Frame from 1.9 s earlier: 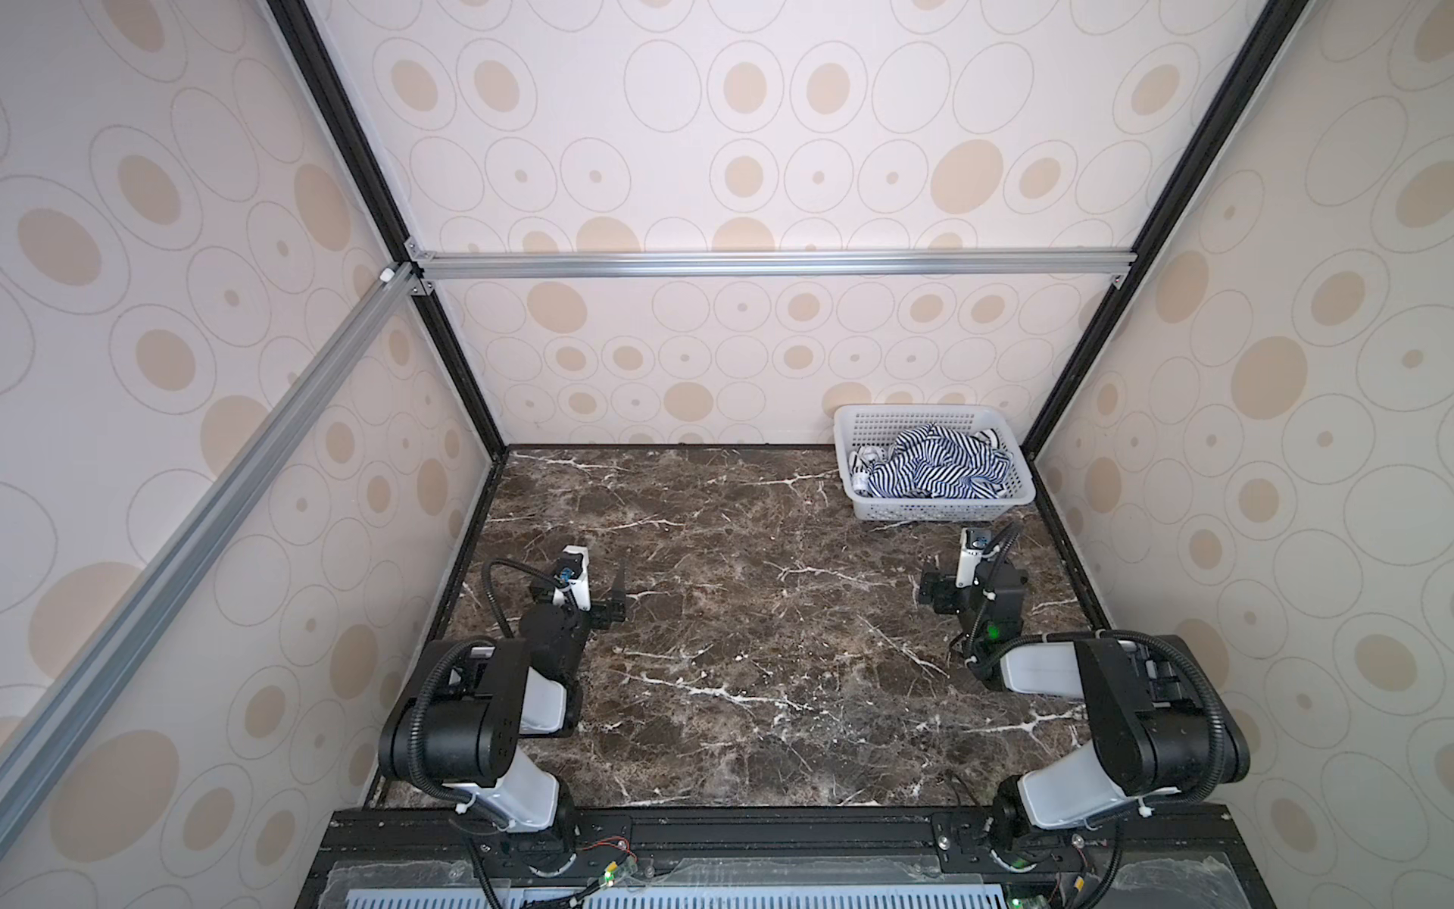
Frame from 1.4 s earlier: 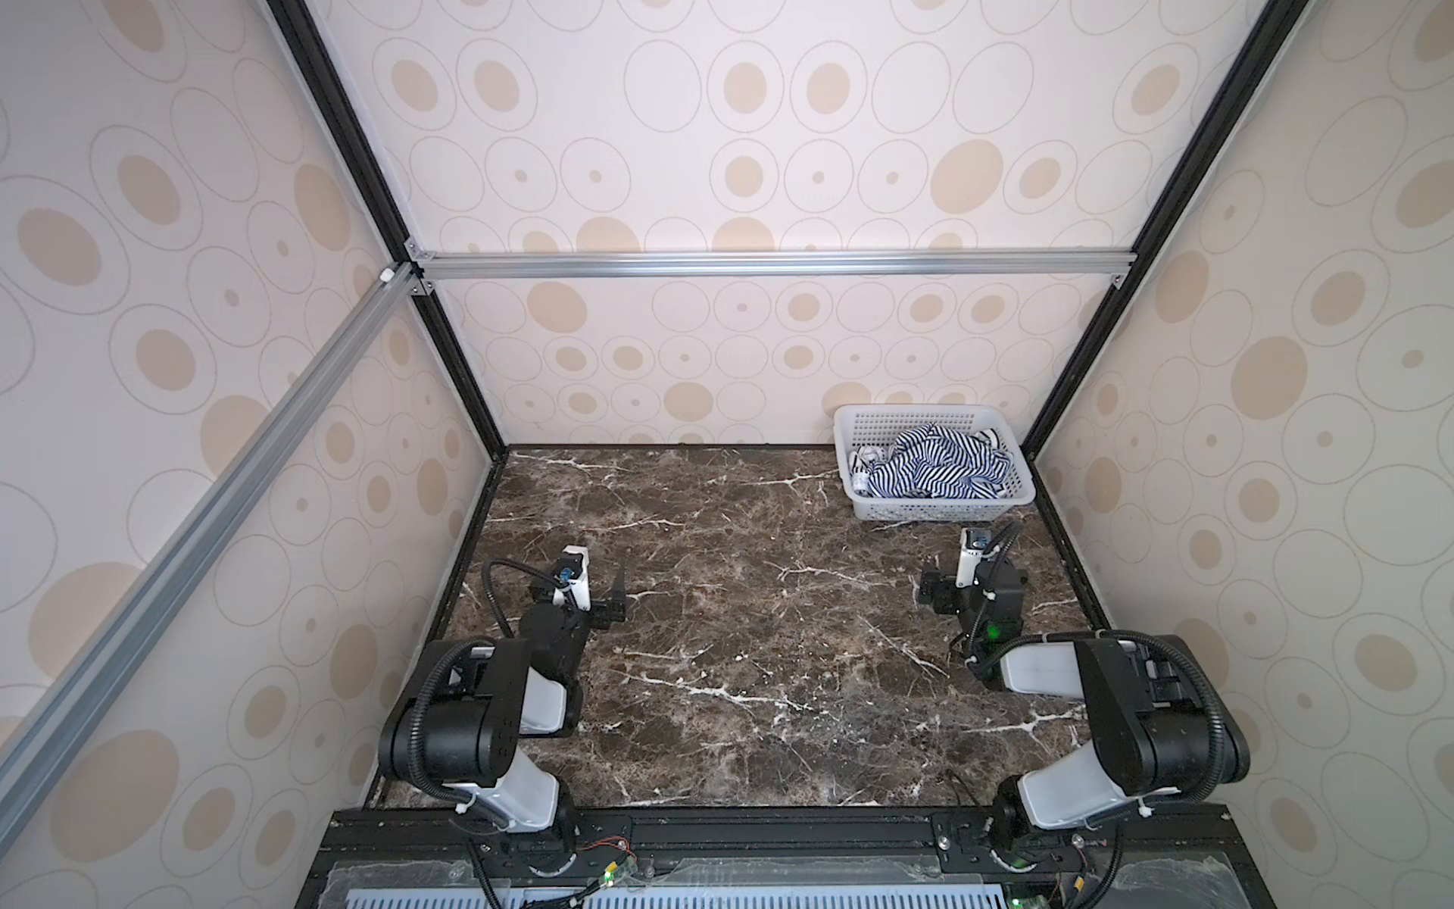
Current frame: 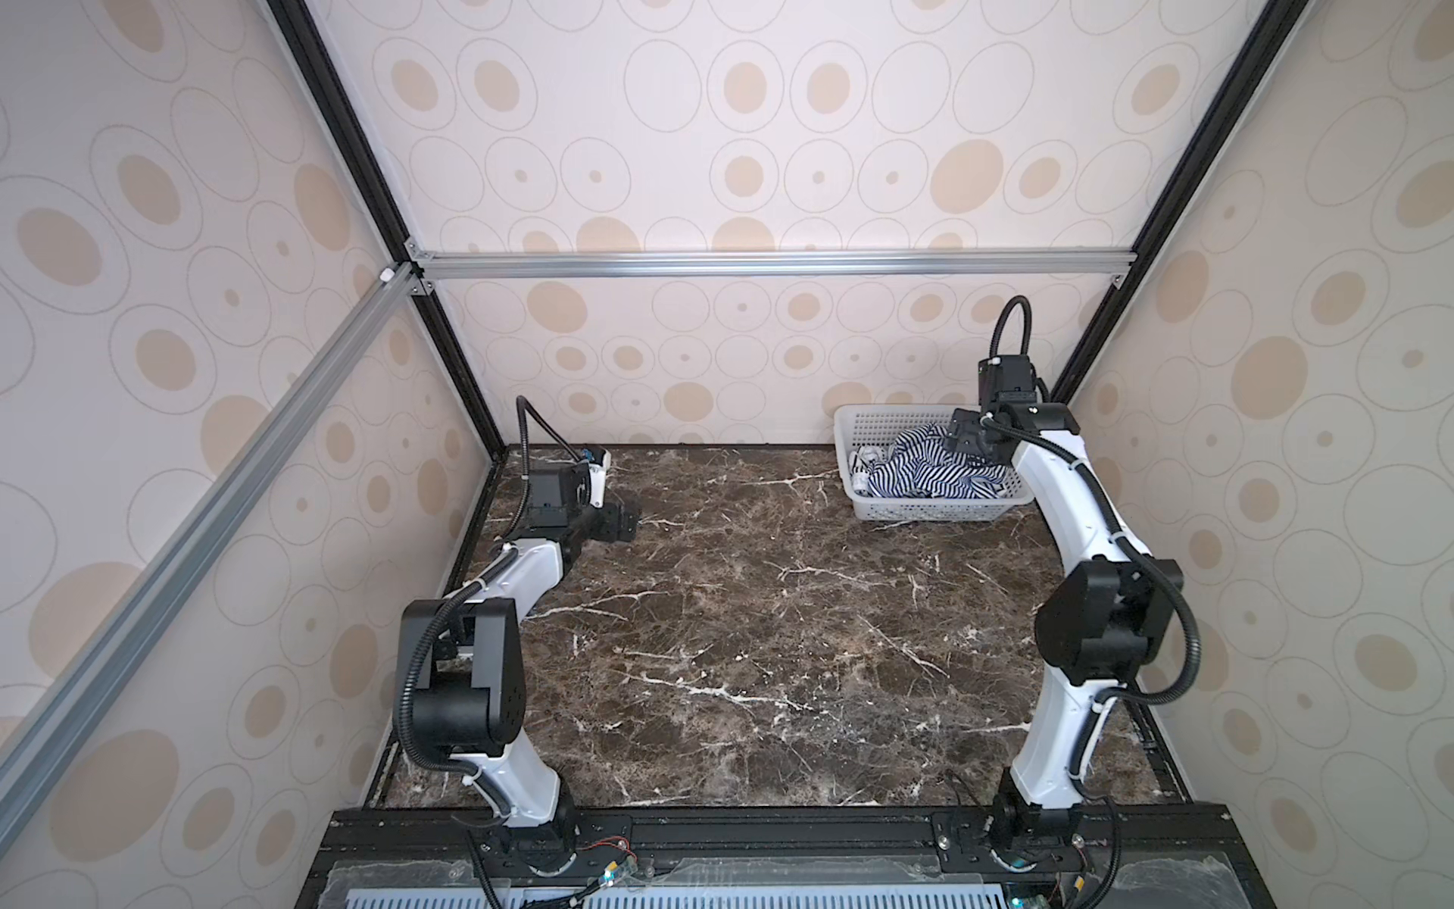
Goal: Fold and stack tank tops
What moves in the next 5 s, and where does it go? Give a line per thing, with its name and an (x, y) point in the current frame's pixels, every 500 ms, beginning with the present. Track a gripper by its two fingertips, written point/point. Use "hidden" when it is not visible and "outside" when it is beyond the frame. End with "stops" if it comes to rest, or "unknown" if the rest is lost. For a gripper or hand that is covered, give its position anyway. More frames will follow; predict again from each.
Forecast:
blue-and-white striped tank top: (934, 466) (934, 466) (934, 466) (934, 464) (930, 465) (945, 493) (850, 548) (752, 504) (760, 573) (763, 602) (761, 606)
left gripper: (634, 504)/(634, 539) (637, 529)/(634, 566) (642, 552)/(636, 591) (648, 559)/(640, 595) (652, 559)/(642, 595) (652, 557)/(643, 595) (650, 552)/(641, 593) (643, 548)/(634, 591) (664, 574)/(645, 612) (673, 591)/(651, 628) (675, 602)/(652, 641)
right gripper: (954, 418)/(950, 452) (944, 433)/(938, 462) (949, 452)/(946, 466) (959, 448)/(957, 455) (945, 458)/(944, 465) (970, 420)/(970, 430) (836, 464)/(836, 473) (761, 441)/(761, 450) (758, 537)/(758, 546) (738, 572)/(740, 584) (708, 567)/(712, 584)

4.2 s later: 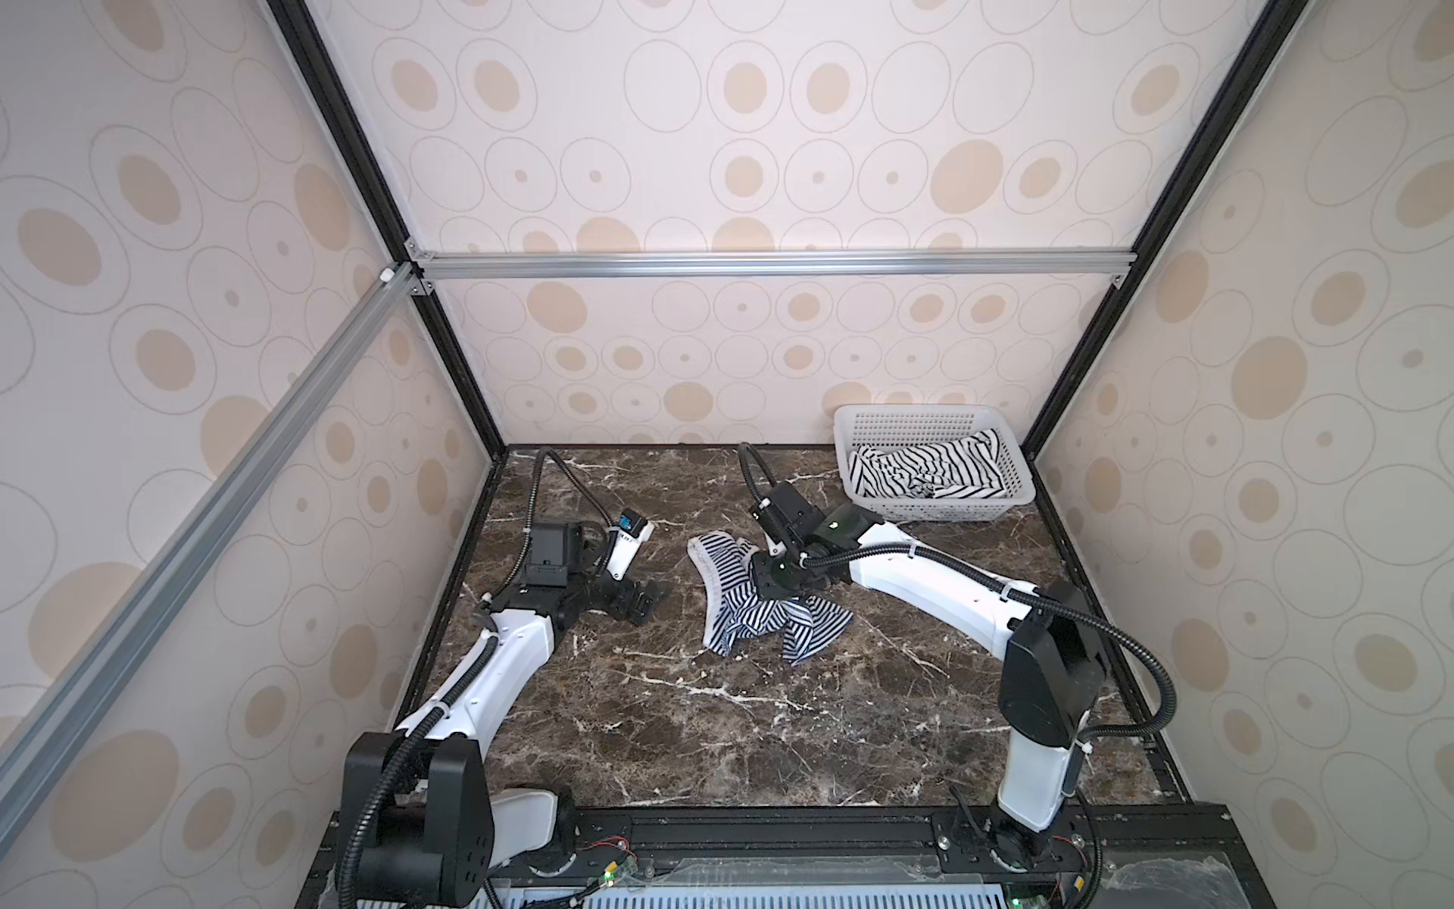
left gripper: (672, 584)/(650, 620) (674, 595)/(651, 633) (680, 612)/(659, 649) (710, 619)/(686, 650) (733, 619)/(706, 646) (732, 624)/(704, 651) (731, 631)/(705, 655) (724, 643)/(709, 658) (716, 645)/(710, 651) (687, 568)/(684, 574) (669, 536)/(665, 543)
right gripper: (757, 575)/(757, 584) (726, 570)/(729, 584) (702, 556)/(706, 579) (761, 564)/(763, 594) (822, 582)/(822, 614) (827, 583)/(828, 617) (829, 590)/(832, 620) (829, 600)/(832, 619) (828, 603)/(828, 612) (841, 550)/(841, 557) (858, 524)/(858, 531)

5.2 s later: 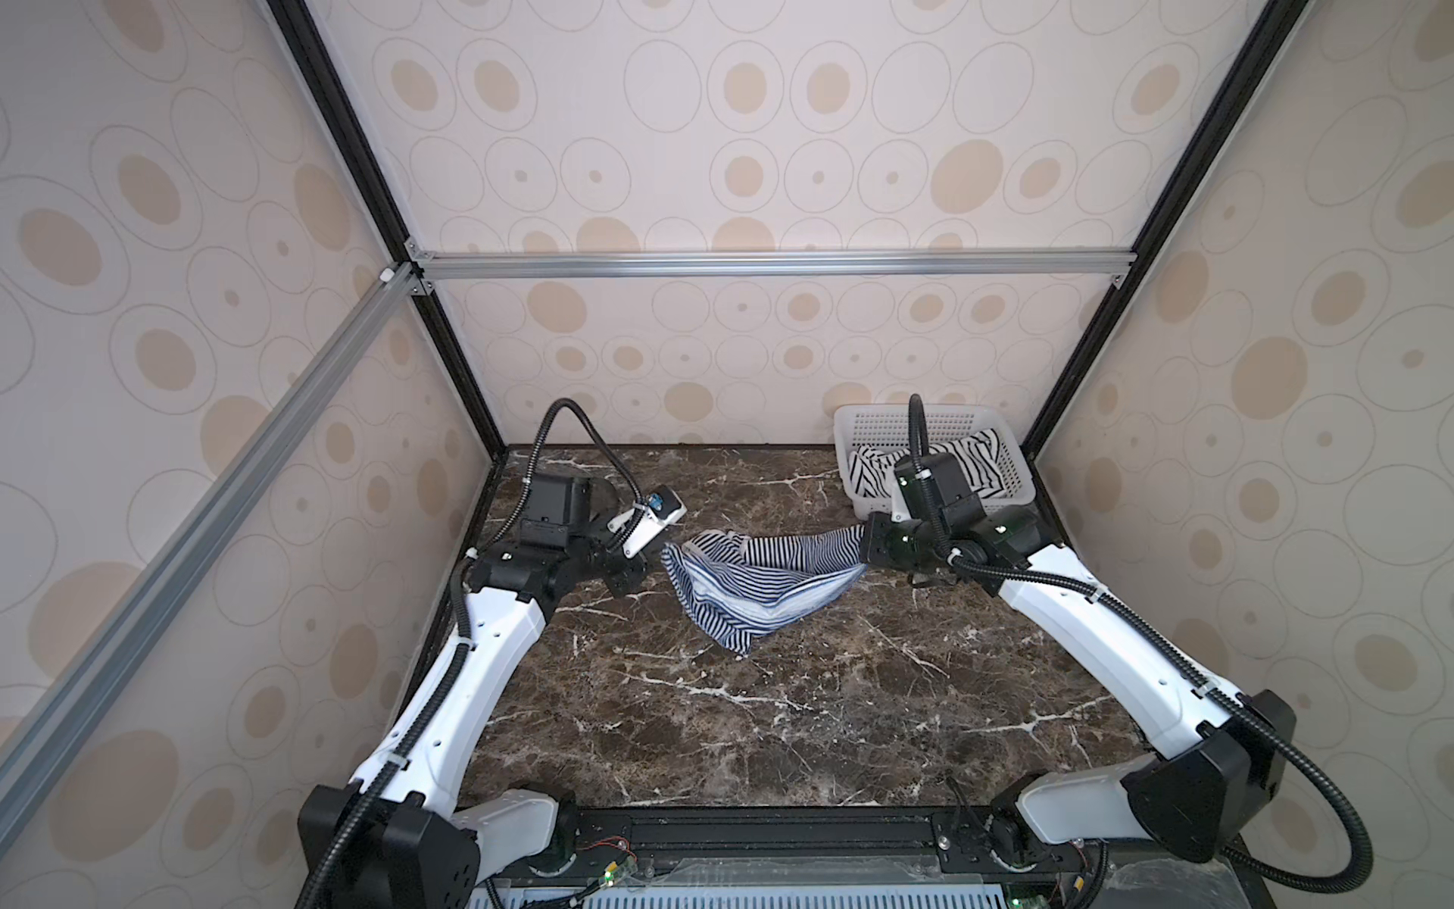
blue-and-white striped tank top: (759, 582) (757, 602) (752, 602) (752, 602) (755, 599) (750, 558) (732, 515) (700, 537) (718, 548) (714, 417) (726, 469)
left gripper: (668, 548)/(663, 554) (659, 602)/(636, 632) (652, 659)/(627, 689) (657, 659)/(636, 684) (665, 641)/(656, 653) (641, 533)/(637, 540) (583, 437)/(581, 445) (514, 423)/(512, 434) (569, 396)/(567, 405) (572, 334)/(569, 343) (588, 451)/(585, 459)
right gripper: (863, 529)/(863, 536) (838, 564)/(843, 593) (825, 545)/(827, 575) (829, 557)/(832, 570) (836, 552)/(836, 561) (859, 499)/(859, 506) (889, 462)/(889, 470) (927, 452)/(927, 461) (891, 397)/(891, 406) (874, 330)/(874, 337) (873, 442)/(873, 449)

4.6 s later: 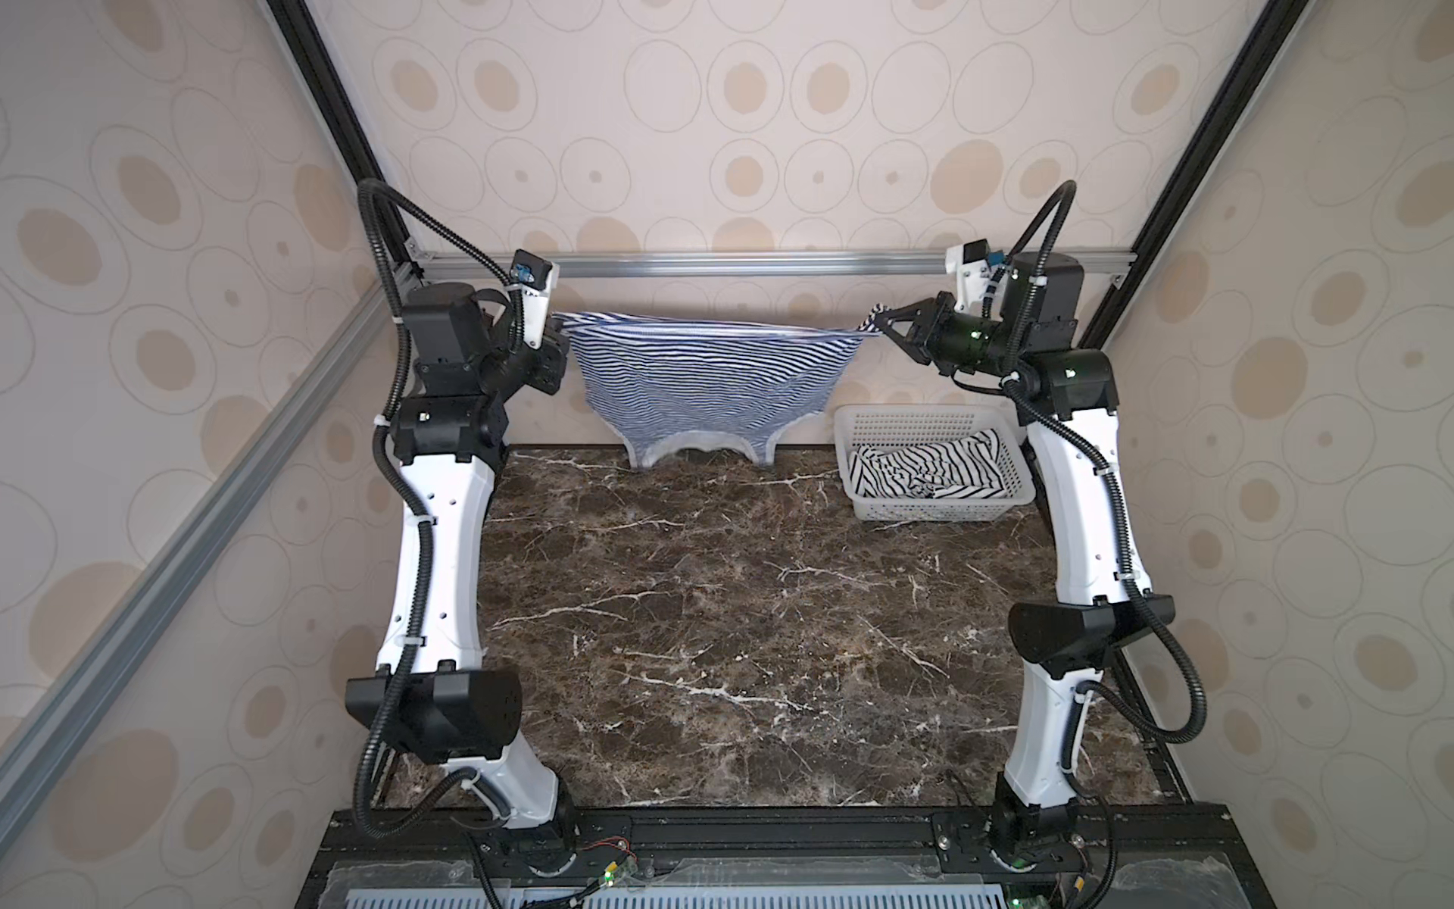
blue-and-white striped tank top: (711, 384) (729, 491) (748, 598) (748, 609) (752, 636) (753, 644) (754, 651) (754, 659) (753, 655) (742, 632) (725, 603)
left gripper: (568, 320)/(566, 330) (593, 484)/(590, 492) (618, 648)/(613, 654) (616, 666)/(611, 673) (613, 709)/(609, 716) (622, 683)/(614, 695) (630, 656)/(620, 675) (638, 629)/(625, 654) (668, 597)/(656, 615) (664, 563)/(657, 572) (642, 552)/(635, 561)
right gripper: (872, 316)/(872, 323) (874, 474)/(874, 481) (875, 632)/(875, 639) (877, 677)/(877, 684) (888, 732)/(888, 739) (885, 726)/(886, 742) (882, 721)/(884, 746) (879, 716)/(881, 750) (835, 675)/(837, 701) (817, 649)/(820, 658) (794, 596)/(796, 605)

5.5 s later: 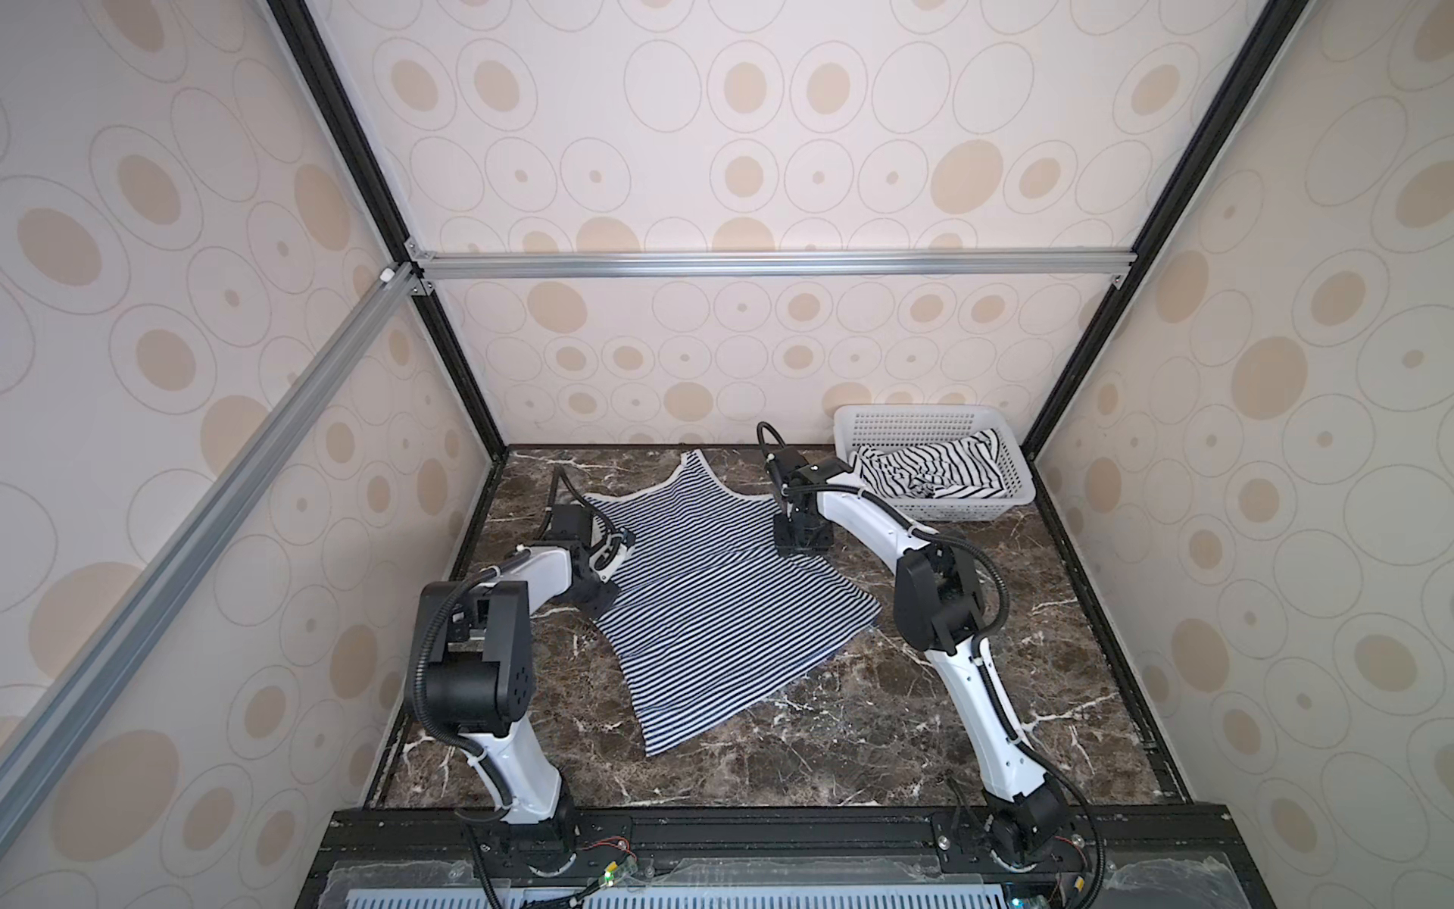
blue-and-white striped tank top: (713, 598) (713, 598) (713, 598) (713, 599) (717, 596) (727, 590) (717, 596) (713, 598) (711, 620) (736, 611) (737, 615)
left gripper: (613, 595)/(607, 604) (626, 551)/(614, 569) (634, 527)/(620, 548) (623, 553)/(616, 562) (613, 588)/(606, 597) (608, 617)/(601, 626) (623, 548)/(609, 568) (622, 539)/(616, 548) (597, 584)/(591, 593) (588, 620)/(582, 629) (602, 596)/(592, 612)
right gripper: (777, 541)/(779, 550) (757, 578)/(761, 601) (745, 607)/(750, 634) (766, 616)/(768, 626) (794, 584)/(796, 593) (807, 561)/(809, 570) (769, 595)/(773, 620) (754, 643)/(757, 652) (772, 654)/(775, 664) (818, 602)/(820, 611) (817, 604)/(821, 619)

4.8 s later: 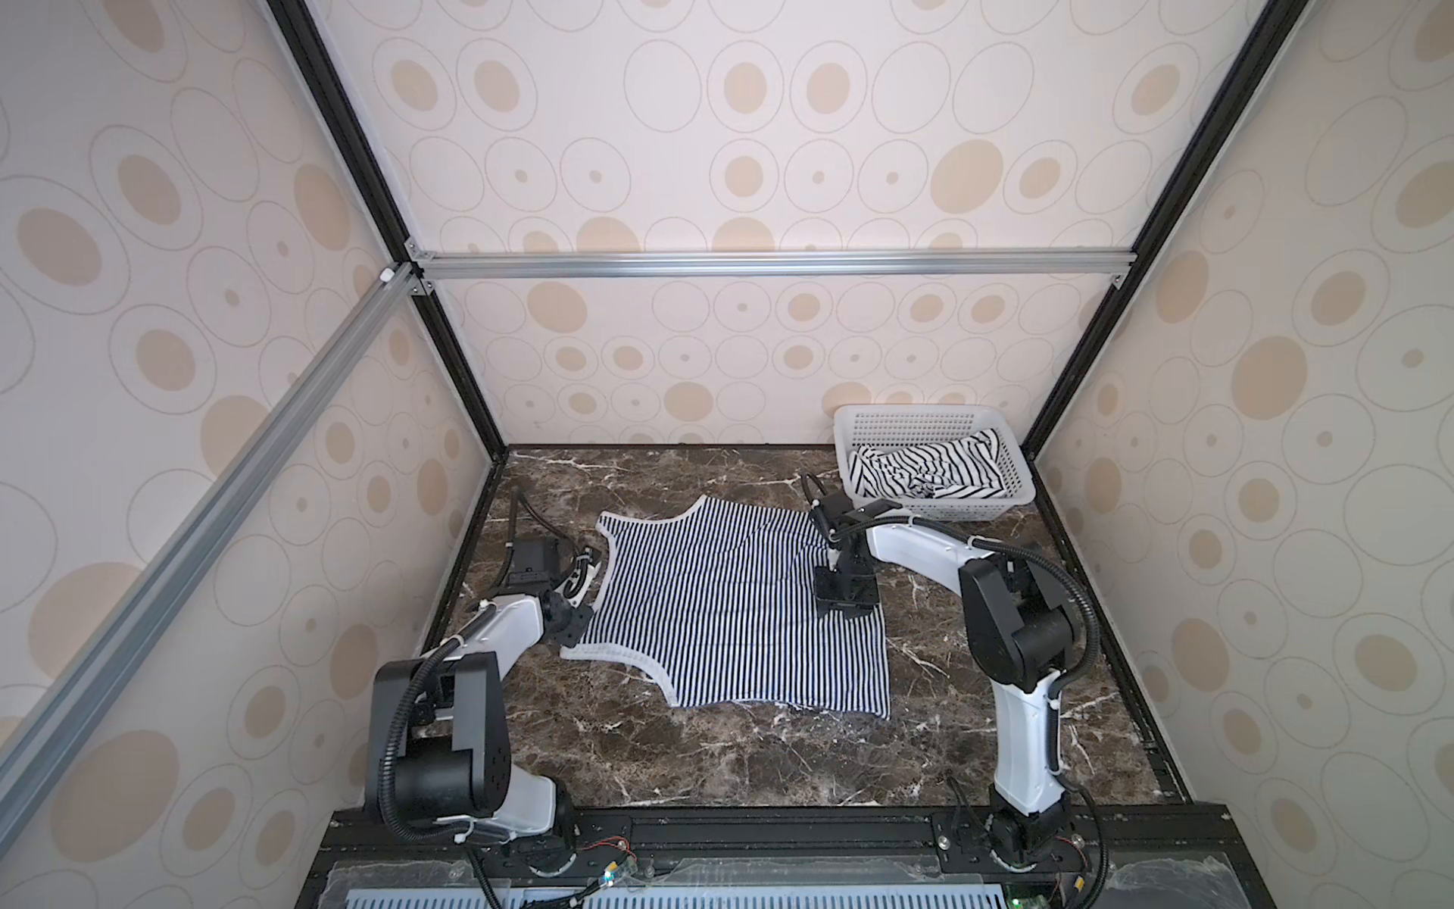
blue-and-white striped tank top: (738, 611) (736, 620) (720, 618) (705, 615) (699, 614) (707, 625) stops
left gripper: (591, 618)/(579, 639) (618, 564)/(611, 573) (609, 567)/(602, 576) (599, 573)/(593, 582) (589, 585)/(582, 594) (592, 589)/(582, 605) (617, 604)/(596, 635) (637, 634)/(611, 666) (641, 642)/(613, 674) (641, 644)/(613, 676) (638, 662)/(609, 691)
right gripper: (816, 591)/(820, 611) (820, 623)/(822, 632) (816, 628)/(819, 637) (811, 629)/(813, 639) (805, 620)/(807, 629) (818, 620)/(820, 636) (843, 662)/(845, 696) (858, 698)/(860, 734) (852, 706)/(855, 741) (842, 715)/(846, 742) (835, 723)/(838, 733)

